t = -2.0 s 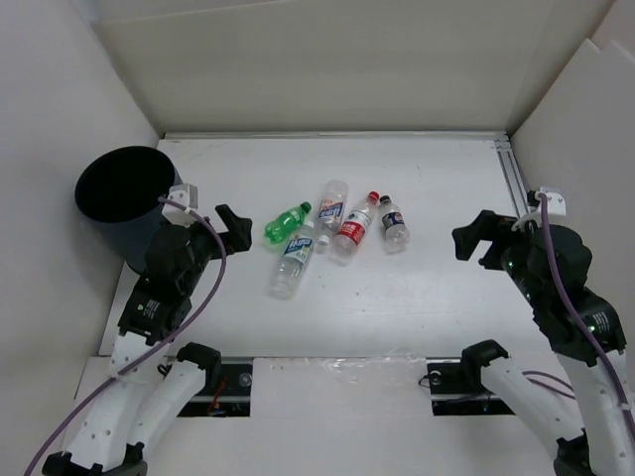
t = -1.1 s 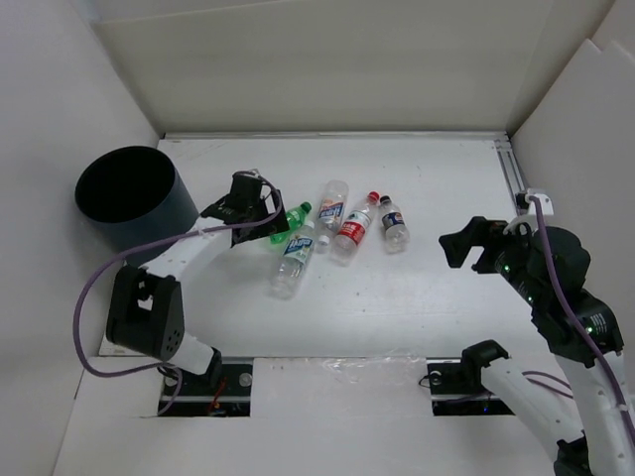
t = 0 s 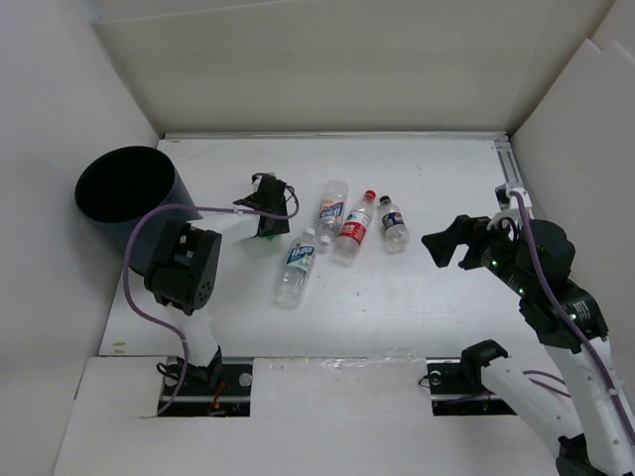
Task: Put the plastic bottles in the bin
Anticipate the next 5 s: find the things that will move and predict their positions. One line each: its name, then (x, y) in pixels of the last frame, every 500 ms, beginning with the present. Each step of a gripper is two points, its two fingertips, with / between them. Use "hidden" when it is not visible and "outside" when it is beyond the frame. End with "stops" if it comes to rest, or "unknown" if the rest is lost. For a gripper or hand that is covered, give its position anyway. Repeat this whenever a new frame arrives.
green plastic bottle: (275, 217) (249, 152) (163, 101) hidden hidden hidden hidden hidden hidden hidden hidden
small bottle with black cap: (393, 224) (393, 224) (393, 224) (393, 224) (394, 224) (401, 221) (408, 218) (383, 191) (368, 200) (296, 147) (170, 177)
robot's left gripper: (261, 231)/(279, 229) (270, 174)/(290, 170) (142, 142)/(160, 124) (114, 207)/(139, 173) (125, 197)/(155, 166) (243, 165)/(278, 157) (273, 179)/(305, 173) (342, 191)/(370, 194) (370, 187)/(384, 188) (298, 135)/(315, 129) (100, 166)/(109, 146)
robot's right gripper: (423, 236)/(455, 231) (409, 225)/(439, 222) (403, 225)/(430, 220) (398, 225)/(427, 221) (371, 208)/(405, 209) (386, 227)/(417, 229) (394, 237)/(415, 239) (373, 217)/(387, 214) (357, 222)/(367, 216) (367, 201)/(390, 199) (373, 216)/(400, 218)

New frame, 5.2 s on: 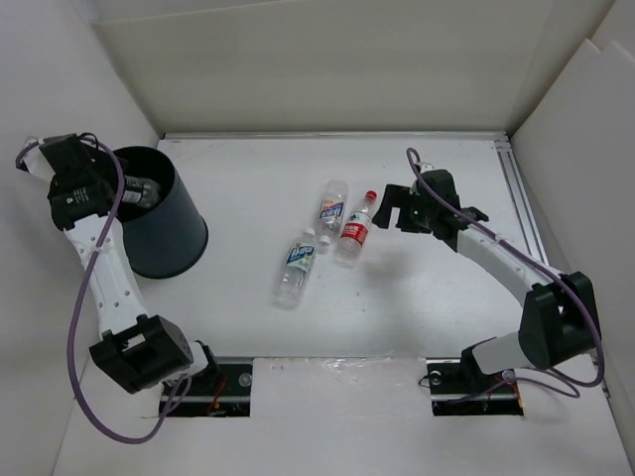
small bottle with black cap: (130, 188) (124, 201) hidden hidden hidden hidden hidden hidden hidden hidden hidden
bottle with red cap and label: (356, 228) (357, 228) (364, 229) (380, 217) (395, 192) (363, 168) (183, 109) (145, 147) (127, 186) (125, 201) (124, 202)
clear bottle with blue-orange label: (331, 212) (331, 212) (331, 212) (331, 212) (331, 212) (331, 212) (331, 212) (333, 212) (335, 211) (349, 209) (346, 198)
robot's left gripper: (105, 192)/(117, 166) (97, 190)/(120, 153) (194, 165)/(229, 148) (306, 195)/(339, 195) (373, 216)/(402, 225) (398, 201)/(405, 202) (203, 128)/(214, 120) (119, 183)/(127, 172) (120, 202)/(147, 171) (221, 157)/(259, 147) (316, 193)/(343, 198)
robot's right gripper: (373, 220)/(402, 223) (363, 217)/(393, 222) (359, 220)/(384, 226) (387, 220)/(400, 225) (379, 184)/(387, 186) (384, 170)/(394, 171) (364, 183)/(392, 190) (322, 198)/(353, 200) (323, 197)/(353, 200) (341, 200)/(358, 203) (342, 159)/(351, 162)

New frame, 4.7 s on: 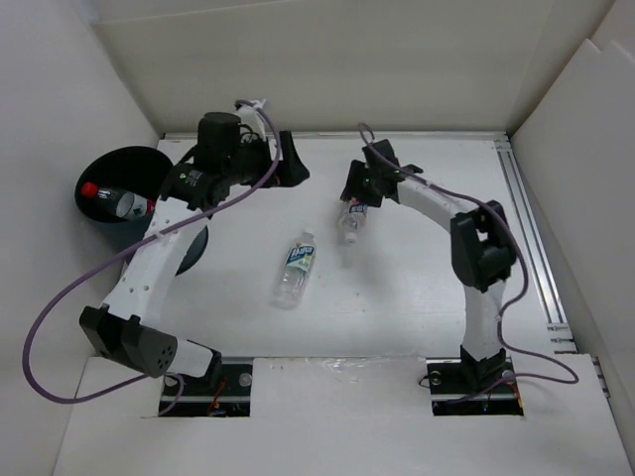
bottle with red cap and label: (124, 202) (124, 202) (124, 202) (124, 202) (126, 197) (132, 189) hidden (131, 204) stops
clear bottle with blue-orange label: (355, 207) (341, 192) (324, 180) (196, 126) (133, 145) (116, 199) hidden (119, 210) hidden hidden hidden
clear bottle with blue-green label: (297, 268) (297, 268) (297, 268) (297, 268) (297, 268) (297, 268) (300, 264) (337, 236) (340, 187) (303, 181) (207, 125)
robot's left gripper: (273, 172)/(307, 172) (327, 193)/(349, 200) (335, 196)/(347, 201) (244, 127)/(262, 123) (106, 179)/(120, 160) (90, 197)/(113, 159) (136, 170)/(171, 143) (270, 194)/(301, 192) (316, 204)/(334, 207) (321, 202)/(326, 203) (269, 153)/(282, 148)
robot's right gripper: (344, 197)/(361, 202) (331, 167)/(337, 168) (303, 163)/(300, 162) (332, 140)/(345, 142) (314, 199)/(342, 198) (302, 229)/(334, 229) (292, 253)/(318, 255) (324, 230)/(344, 236) (328, 171)/(345, 177) (305, 172)/(321, 176) (324, 151)/(348, 159)

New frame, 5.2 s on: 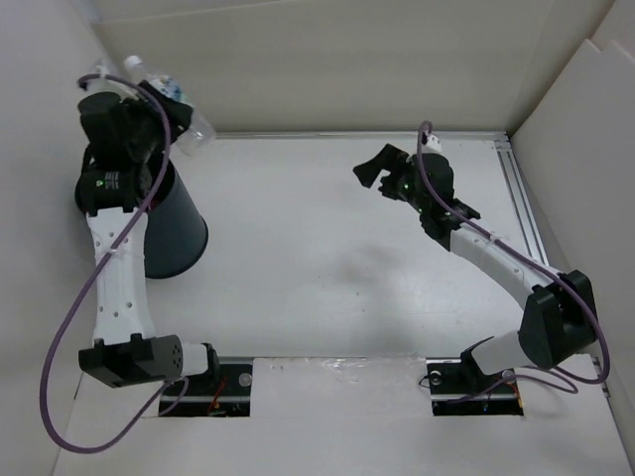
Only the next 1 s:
clear bottle with blue-green label: (172, 104) (127, 154) (154, 191)
robot's left gripper: (175, 120)/(189, 108) (104, 177)/(120, 151) (91, 177)/(116, 139)
robot's right gripper: (354, 168)/(379, 177) (362, 186)/(389, 190) (386, 187)/(422, 187)

